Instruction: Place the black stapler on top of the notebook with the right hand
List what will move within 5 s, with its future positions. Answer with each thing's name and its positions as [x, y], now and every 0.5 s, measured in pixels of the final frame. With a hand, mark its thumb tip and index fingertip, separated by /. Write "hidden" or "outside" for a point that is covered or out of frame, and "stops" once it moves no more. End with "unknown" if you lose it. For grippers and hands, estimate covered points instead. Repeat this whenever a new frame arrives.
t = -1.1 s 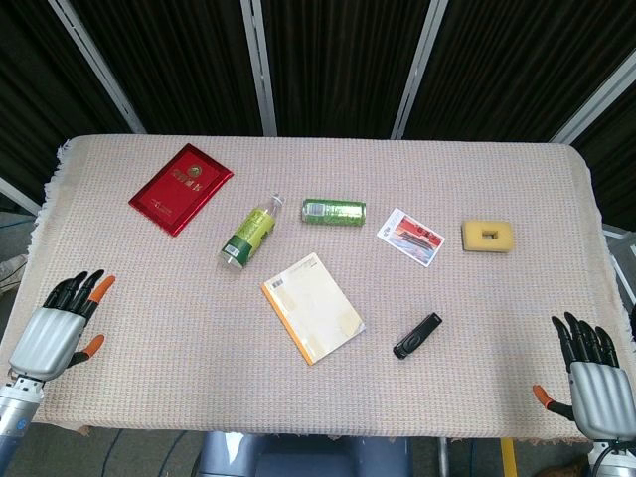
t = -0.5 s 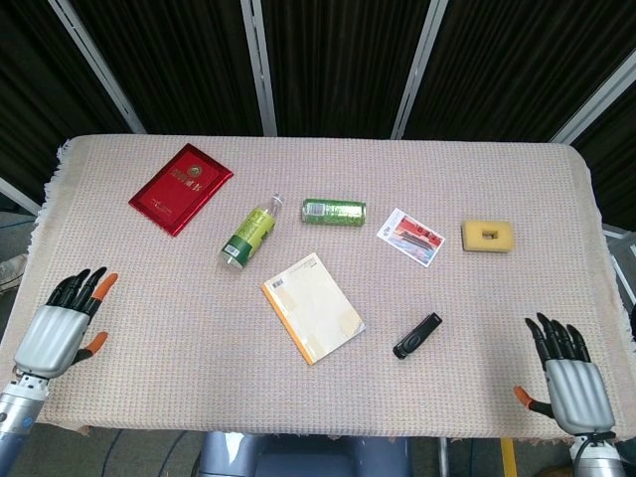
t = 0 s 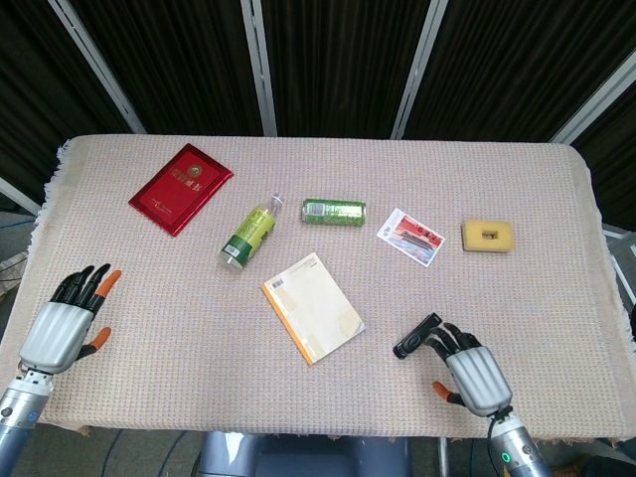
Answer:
black stapler: [417, 336] [417, 336] [417, 336] [419, 337] [422, 344] [418, 341] [378, 329] [339, 328] [317, 326] [311, 321] [315, 316]
left robot hand: [108, 329]/[119, 272] [101, 329]/[110, 271] [106, 329]/[116, 271] [111, 329]/[122, 272] [113, 328]/[125, 272] [116, 328]/[128, 272] [119, 327]/[132, 272] [119, 328]/[134, 273] [116, 325]/[129, 271] stops
right robot hand: [435, 384]/[425, 341] [407, 374]/[394, 339] [407, 362]/[396, 331] [407, 357]/[401, 334] [405, 356]/[401, 337] [399, 350]/[396, 332] [356, 337]/[355, 319] [317, 336]/[316, 319] [295, 335]/[293, 317] [290, 330]/[284, 305] [299, 329]/[281, 278]

